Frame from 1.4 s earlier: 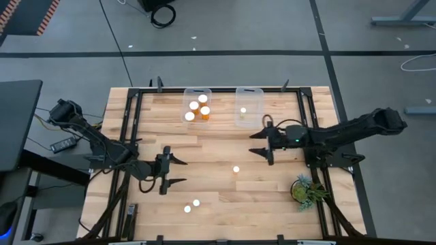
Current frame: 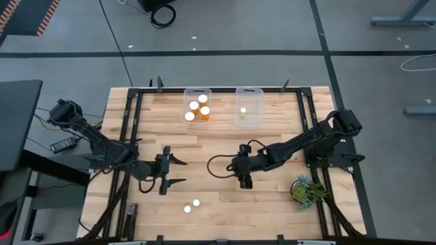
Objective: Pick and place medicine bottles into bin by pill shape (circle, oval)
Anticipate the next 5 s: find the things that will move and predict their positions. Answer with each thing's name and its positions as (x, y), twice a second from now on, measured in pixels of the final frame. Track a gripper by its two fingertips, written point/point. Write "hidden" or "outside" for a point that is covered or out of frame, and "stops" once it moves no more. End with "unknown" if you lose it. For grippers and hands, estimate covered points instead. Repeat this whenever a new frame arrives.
robot's right gripper: (234, 175)/(234, 163) (235, 173)/(235, 165) (236, 173)/(236, 167) (237, 166)/(237, 160) (237, 140)/(239, 134) (240, 115)/(243, 111) (238, 97)/(242, 93) (241, 99)/(245, 96) (242, 98)/(246, 95) (242, 99)/(245, 96) (247, 100)/(251, 97)

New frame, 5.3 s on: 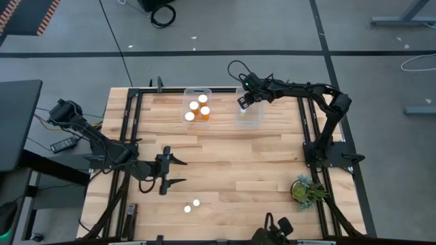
robot's right gripper: (248, 99)/(252, 96) (248, 99)/(253, 97) (245, 100)/(252, 95) (231, 101)/(237, 95) (215, 126)/(218, 117) (209, 166)/(209, 155) (211, 192)/(209, 181) (200, 203)/(198, 193) (198, 205)/(195, 194) (197, 210)/(193, 198) (196, 212)/(192, 198)

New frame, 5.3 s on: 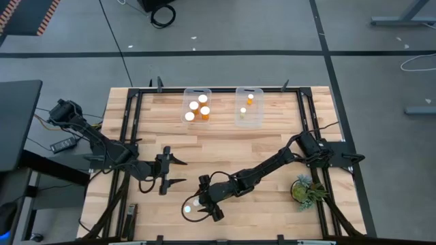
robot's right gripper: (198, 211)/(194, 197) (197, 210)/(193, 196) (195, 209)/(192, 198) (195, 207)/(194, 200) (201, 196)/(199, 189) (210, 167)/(209, 160) (222, 128)/(222, 121) (237, 110)/(238, 105) (246, 106)/(249, 101) (247, 108)/(249, 104) (247, 109)/(250, 105)

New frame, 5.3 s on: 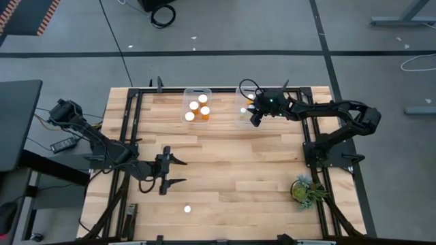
robot's right gripper: (247, 110)/(250, 106) (246, 110)/(249, 106) (241, 99)/(243, 94) (234, 94)/(237, 90) (237, 94)/(240, 91) (239, 99)/(242, 95) (239, 100)/(242, 97) (239, 102)/(242, 98) (239, 103)/(243, 97) (236, 104)/(240, 97) (228, 111)/(231, 103)

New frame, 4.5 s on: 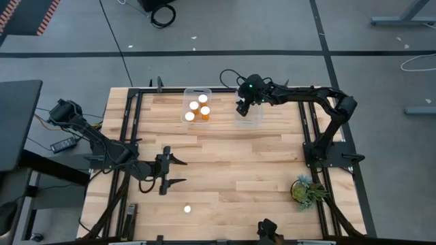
robot's left gripper: (188, 164)/(187, 179) (188, 164)/(187, 179) (188, 164)/(187, 179) (188, 164)/(187, 179) (188, 164)/(187, 179) (188, 165)/(187, 179) (188, 165)/(188, 179) (188, 171)/(186, 185) (182, 189)/(179, 203) (179, 198)/(179, 212) (183, 202)/(184, 214)
robot's right gripper: (236, 104)/(240, 97) (228, 111)/(231, 103) (221, 133)/(222, 124) (214, 163)/(212, 153) (212, 177)/(210, 166) (216, 193)/(213, 181) (217, 194)/(215, 182) (217, 188)/(217, 176) (219, 187)/(219, 175) (220, 186)/(219, 174) (219, 182)/(219, 170)

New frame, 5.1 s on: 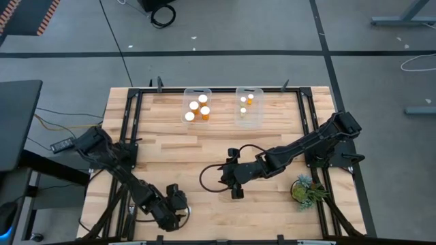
small pill bottle with white cap: (187, 209) hidden hidden hidden hidden hidden hidden hidden (213, 166) stops
robot's left gripper: (185, 203)/(185, 215) (190, 206)/(190, 215) (190, 206)/(190, 211) (196, 199)/(196, 204) (212, 178)/(213, 183) (215, 162)/(216, 166) (214, 165)/(215, 170) (212, 162)/(214, 173) (207, 159)/(209, 170) (187, 159)/(189, 169) (182, 161)/(183, 167)
robot's right gripper: (219, 182)/(219, 170) (219, 182)/(219, 170) (220, 182)/(219, 170) (220, 182)/(220, 171) (235, 179)/(235, 168) (242, 177)/(243, 167) (242, 179)/(242, 168) (241, 179)/(241, 168) (240, 179)/(240, 168) (234, 182)/(234, 171) (222, 176)/(222, 165)

